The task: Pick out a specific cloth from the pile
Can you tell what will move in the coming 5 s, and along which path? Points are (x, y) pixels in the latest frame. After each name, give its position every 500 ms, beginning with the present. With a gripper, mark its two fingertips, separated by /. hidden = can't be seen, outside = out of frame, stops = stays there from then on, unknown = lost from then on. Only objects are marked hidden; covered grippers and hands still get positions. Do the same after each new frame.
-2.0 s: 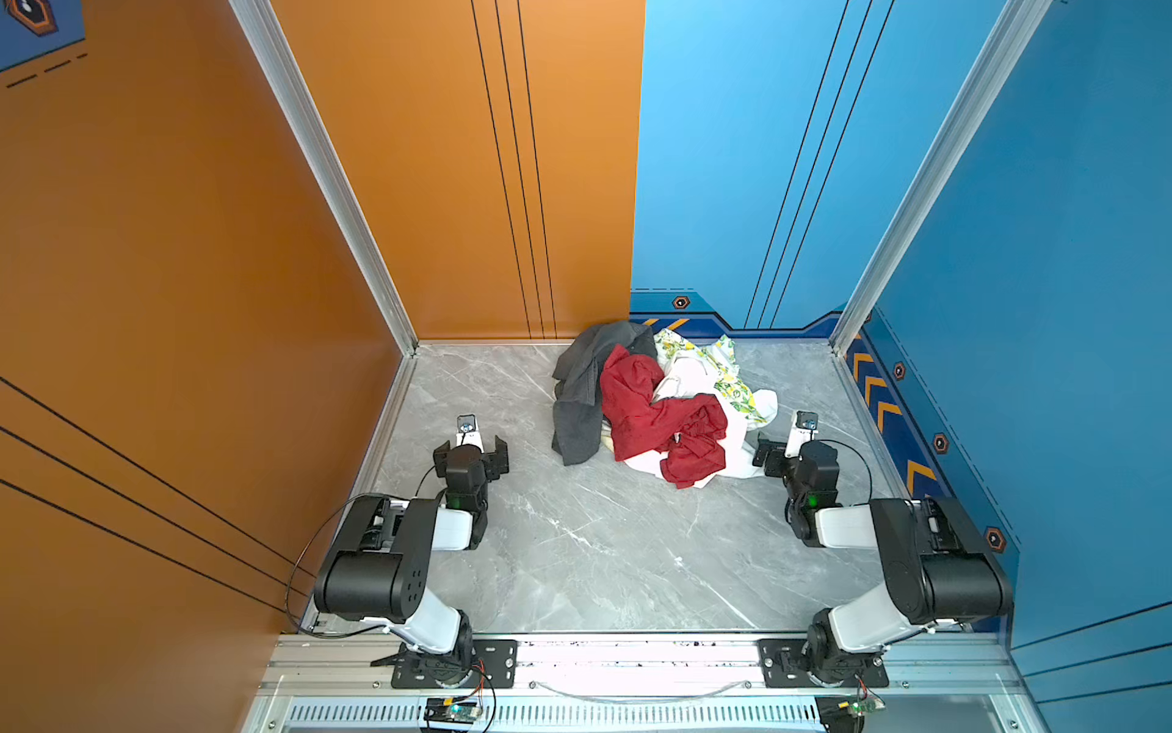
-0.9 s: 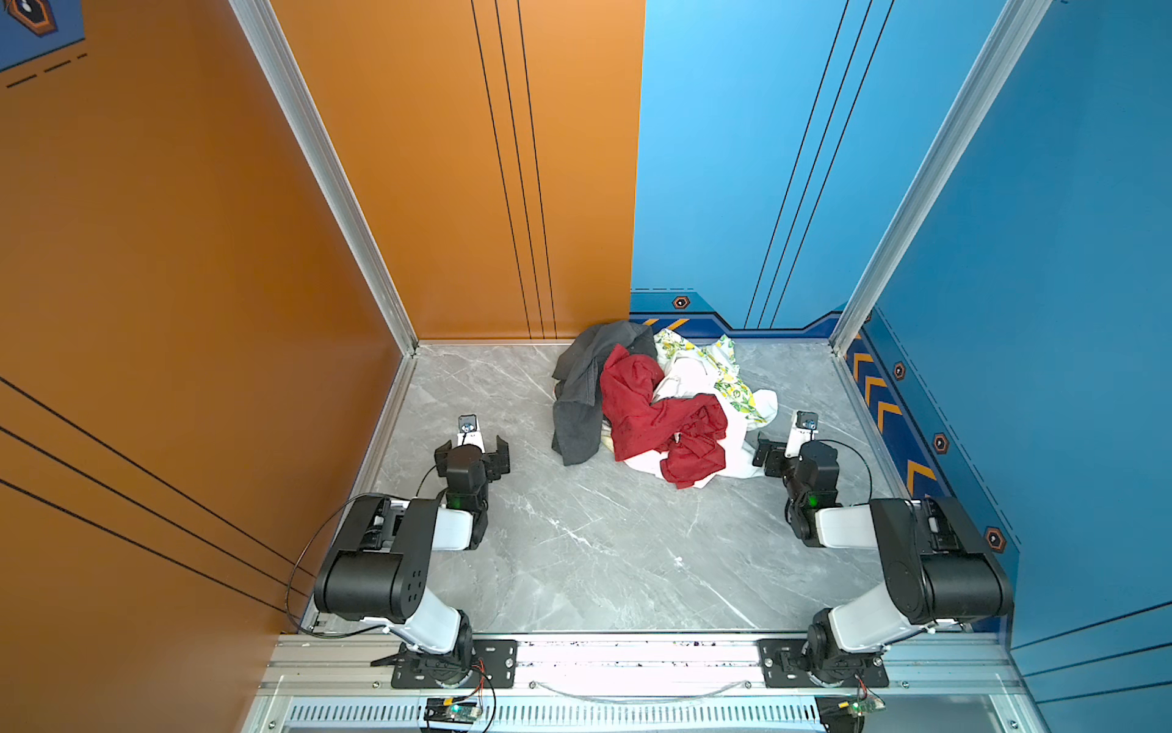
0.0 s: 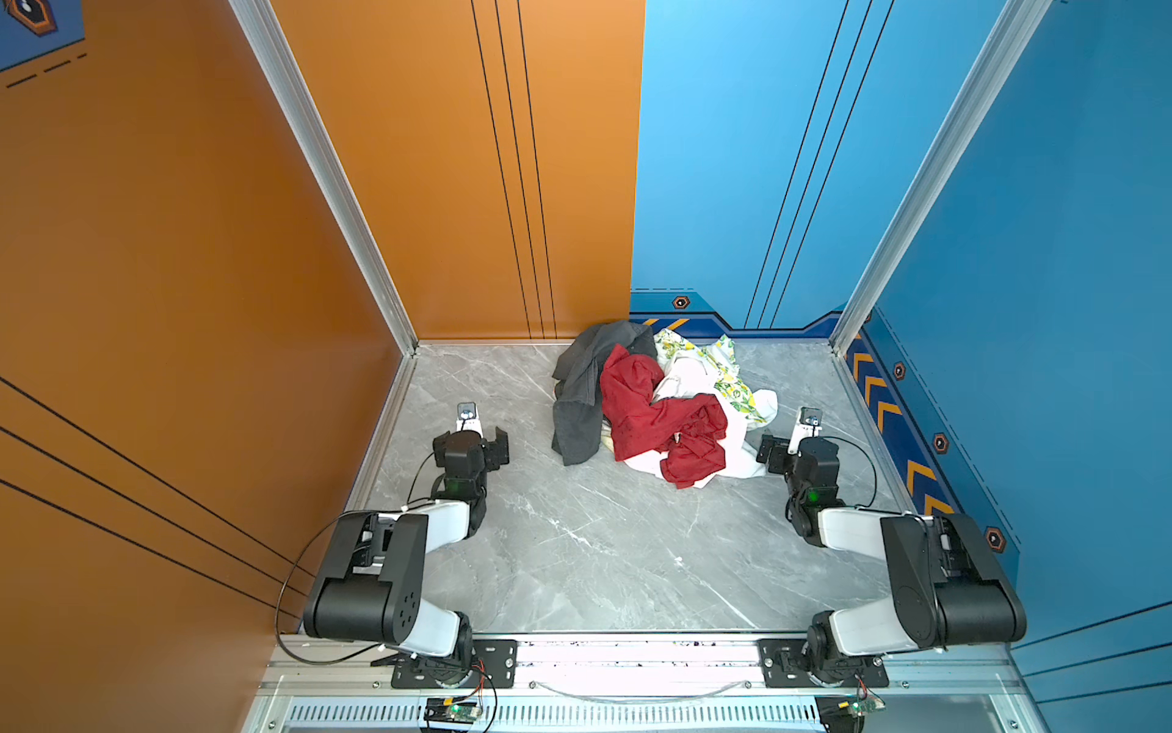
white cloth: (705, 420) (705, 420) (705, 420) (705, 420) (705, 420) (705, 420) (704, 416) (699, 404) (733, 383) (751, 367) (740, 354)
robot's left gripper: (453, 434)/(497, 430) (462, 395)/(506, 389) (524, 404)/(564, 410) (594, 430)/(628, 456) (610, 441)/(640, 474) (607, 443)/(638, 475) (603, 437)/(635, 468) (598, 432)/(631, 461) (589, 426)/(624, 453) (586, 425)/(622, 448) (641, 381)/(675, 404)
robot's right gripper: (767, 431)/(814, 438) (781, 388)/(826, 404) (767, 411)/(798, 437) (748, 430)/(773, 460) (731, 447)/(755, 476) (726, 453)/(751, 482) (734, 456)/(744, 468) (743, 418)/(744, 419) (779, 306)/(779, 307) (810, 214)/(811, 215) (783, 185)/(784, 186)

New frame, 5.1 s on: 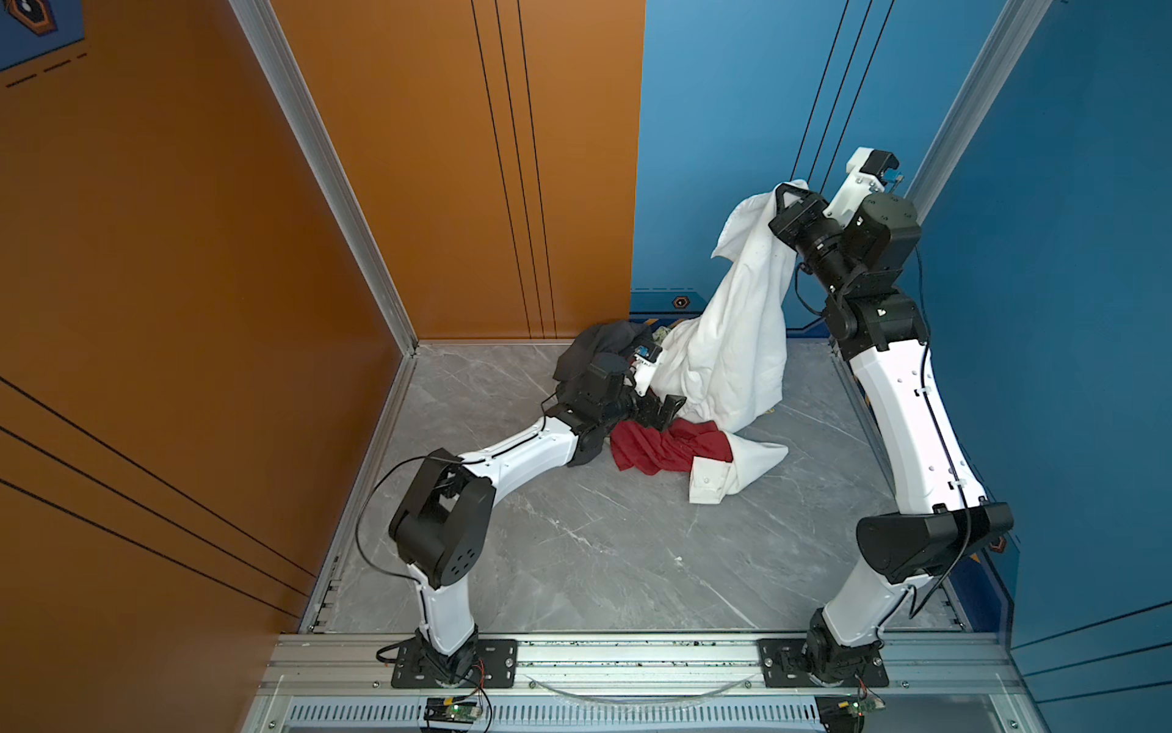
white cloth: (738, 352) (753, 365) (753, 403) (742, 382) (730, 337) (714, 334) (712, 335) (707, 330) (705, 321) (679, 324) (658, 324)
robot's left gripper: (651, 377)/(684, 400) (736, 361)/(746, 368) (748, 352)/(748, 352) (755, 306)/(756, 306) (726, 225)/(726, 225) (707, 226)/(708, 226) (702, 223)/(703, 223) (682, 221)/(682, 221) (663, 256)/(663, 256) (672, 278)/(672, 278) (655, 300)/(655, 300)
robot's right gripper: (781, 187)/(782, 188) (773, 218)/(774, 219) (791, 307)/(792, 307) (771, 358)/(791, 375) (750, 334)/(783, 347) (717, 395)/(752, 395) (699, 402)/(732, 398) (727, 365)/(729, 365) (742, 280)/(744, 280) (673, 263)/(674, 263) (648, 278)/(649, 278)

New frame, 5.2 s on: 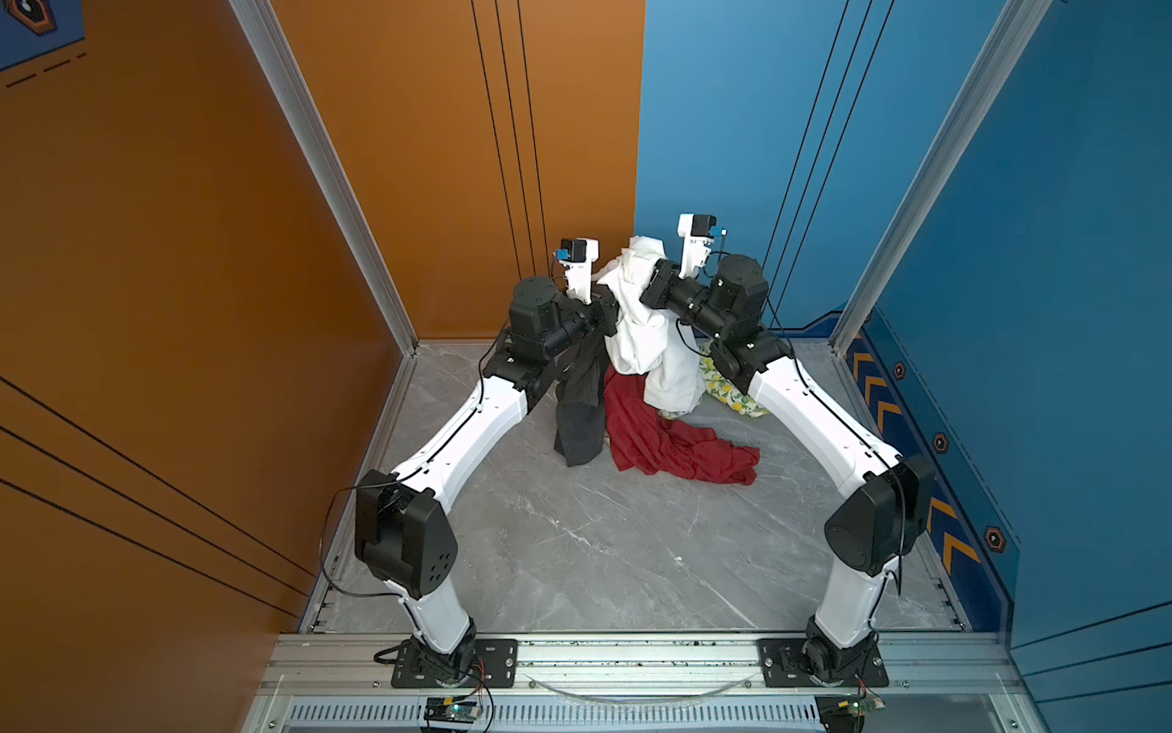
white cloth: (650, 324) (589, 300) (511, 350) (453, 413) (456, 453) (456, 484) (454, 501) (465, 504) (473, 504) (470, 505) (461, 503)
robot's left gripper: (635, 283)/(636, 283) (568, 256)/(569, 256) (480, 318)/(481, 318) (415, 388)/(416, 388) (429, 416)/(430, 416) (449, 454)/(450, 454) (456, 464)/(456, 464) (458, 469)/(458, 468) (456, 476)/(458, 474) (444, 488)/(475, 465) (446, 473)/(493, 457)
robot's right gripper: (626, 260)/(627, 260) (545, 223)/(546, 222) (448, 285)/(449, 284) (374, 356)/(375, 355) (393, 381)/(394, 380) (451, 458)/(452, 457) (468, 481)/(469, 480) (478, 484)/(493, 474) (501, 456)/(524, 445) (539, 452)/(568, 441) (590, 427)/(626, 417)

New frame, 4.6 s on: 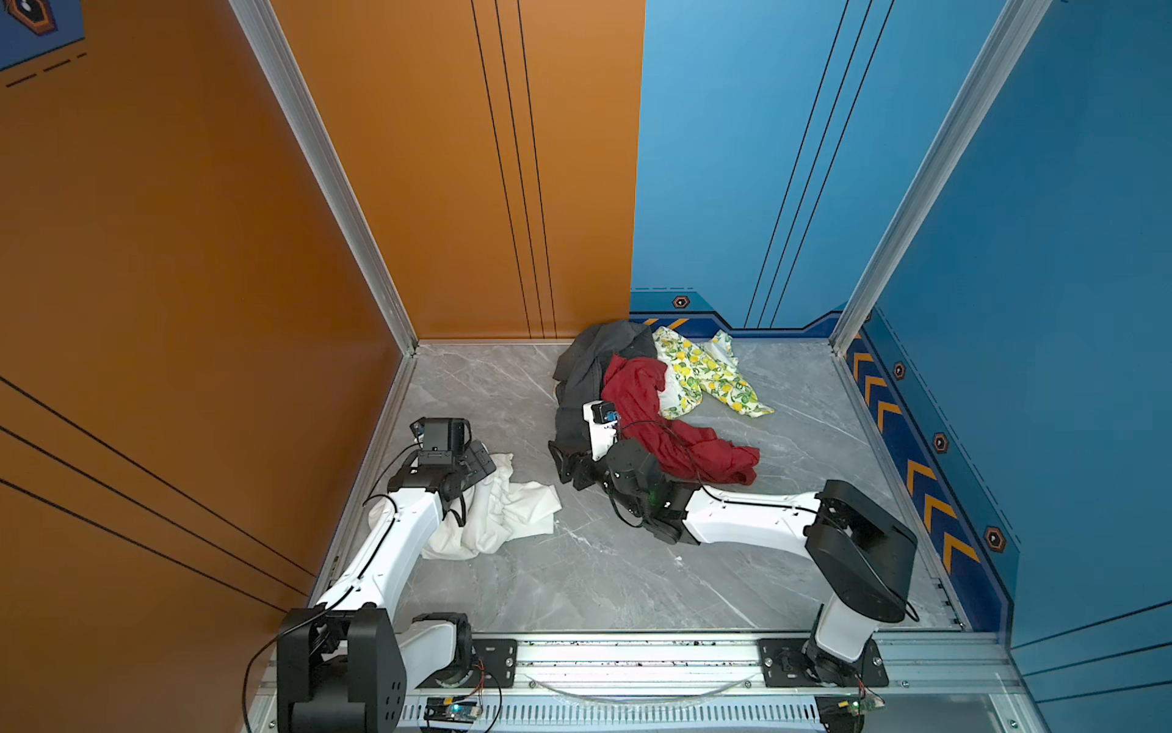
white cloth: (469, 506) (458, 502) (452, 500) (445, 499) (446, 501) (455, 503) (460, 504) stops
robot's left gripper: (440, 486)/(480, 460) (478, 473)/(523, 465) (535, 504)/(567, 505) (517, 520)/(550, 515) (528, 480)/(572, 479) (456, 421)/(505, 413) (397, 457)/(442, 434) (424, 456)/(467, 441) (456, 449)/(499, 444) stops
robot's right gripper: (550, 444)/(582, 432) (610, 415)/(646, 408) (653, 411)/(686, 409) (677, 407)/(711, 408) (705, 406)/(749, 407) (766, 424)/(815, 432) (774, 437)/(822, 446) (779, 439)/(827, 449) (769, 442)/(815, 451) (764, 431)/(809, 438) (762, 433)/(808, 439)

